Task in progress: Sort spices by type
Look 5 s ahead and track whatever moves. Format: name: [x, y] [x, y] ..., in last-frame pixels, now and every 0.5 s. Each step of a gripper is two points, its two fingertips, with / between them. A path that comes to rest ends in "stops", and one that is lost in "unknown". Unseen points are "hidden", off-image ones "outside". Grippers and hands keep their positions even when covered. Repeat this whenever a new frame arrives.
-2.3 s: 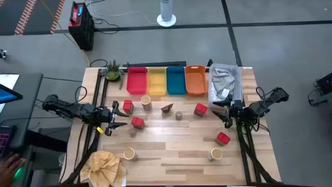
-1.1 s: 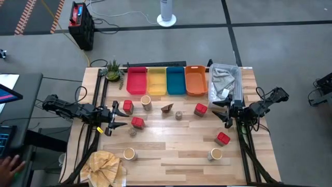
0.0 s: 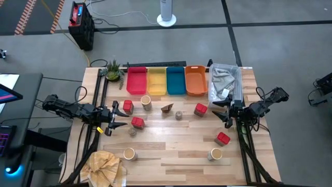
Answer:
robot's left gripper: [129, 117]/[128, 124] [129, 117]/[128, 124] [129, 116]/[128, 122] [129, 110]/[128, 115] [131, 94]/[134, 99] [147, 93]/[150, 102] [150, 93]/[154, 102] [149, 95]/[152, 104] [148, 94]/[151, 104] [148, 98]/[150, 109] [147, 101]/[149, 109]
robot's right gripper: [212, 112]/[213, 103] [212, 112]/[213, 103] [212, 109]/[213, 101] [212, 106]/[212, 98] [202, 107]/[204, 98] [199, 111]/[202, 99] [199, 115]/[201, 103] stops

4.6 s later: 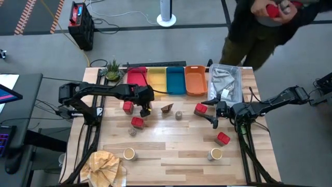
spice jar with tan lid: [146, 103] hidden hidden hidden hidden [134, 76] stops
robot's left gripper: [148, 99]/[150, 109] [147, 99]/[148, 108] [152, 78]/[155, 86] [155, 73]/[158, 80] [149, 65]/[153, 72] [135, 70]/[140, 76] [133, 71]/[140, 78] [138, 68]/[145, 77] [145, 110]/[146, 122] [141, 136]/[141, 150] [138, 149]/[139, 164]

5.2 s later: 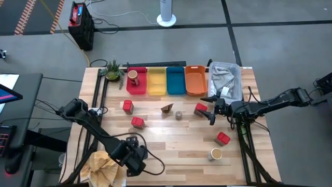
robot's left gripper: [138, 150]/[139, 165] [133, 149]/[133, 164] [135, 146]/[136, 160] [135, 147]/[131, 161] [132, 150]/[127, 164] [131, 149]/[121, 160] [131, 150]/[121, 159] [130, 150]/[122, 157] [134, 145]/[130, 155] [143, 119]/[142, 129] [140, 92]/[141, 101]

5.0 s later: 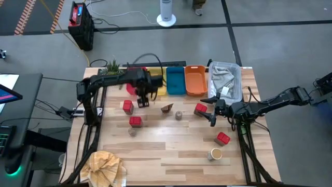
robot's left gripper: [140, 92]/[141, 101] [136, 82]/[137, 90] [134, 77]/[136, 85] [135, 76]/[137, 84] [133, 78]/[134, 87] [133, 77]/[134, 86] [136, 74]/[137, 84] [152, 90]/[151, 100] [165, 106]/[163, 116] [176, 120]/[174, 131] [175, 129]/[173, 141]
robot's right gripper: [197, 112]/[200, 101] [197, 110]/[200, 99] [197, 111]/[200, 100] [198, 113]/[200, 102] [198, 113]/[200, 102] [198, 113]/[200, 101] [197, 109]/[200, 97] [201, 110]/[206, 98] [204, 135]/[204, 121] [207, 157]/[206, 142] [214, 163]/[210, 148]

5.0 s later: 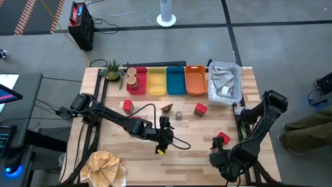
spice jar with tan lid: [215, 154] [215, 154] [211, 155] hidden hidden [174, 117] stops
robot's left gripper: [175, 129]/[173, 141] [173, 130]/[173, 142] [170, 133]/[170, 145] [165, 125]/[164, 137] [153, 112]/[153, 122] [154, 107]/[155, 117] [158, 105]/[159, 115] [171, 110]/[170, 120] [177, 109]/[176, 120] [178, 111]/[176, 123] [177, 112]/[175, 124]
robot's right gripper: [214, 163]/[210, 148] [219, 160]/[212, 147] [215, 157]/[209, 147] [201, 143]/[195, 134] [186, 125]/[181, 115] [180, 123]/[176, 111] [181, 117]/[179, 104] [186, 107]/[190, 94] [199, 88]/[206, 74] [205, 84]/[213, 72] [204, 85]/[212, 72]

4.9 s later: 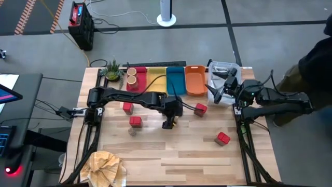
spice jar with tan lid: [173, 118] hidden hidden hidden hidden hidden [138, 81] [137, 81] hidden [137, 79] [137, 79]
robot's left gripper: [178, 111]/[176, 123] [177, 113]/[175, 125] [174, 114]/[173, 123] [172, 94]/[172, 104] [161, 73]/[163, 82] [145, 67]/[149, 75] [141, 74]/[145, 81] [144, 69]/[149, 79] [165, 92]/[169, 103] [167, 95]/[172, 106] [166, 93]/[170, 103]
robot's right gripper: [205, 84]/[213, 72] [204, 85]/[212, 72] [204, 85]/[212, 72] [202, 86]/[210, 73] [201, 87]/[209, 74] [201, 87]/[208, 74] stops

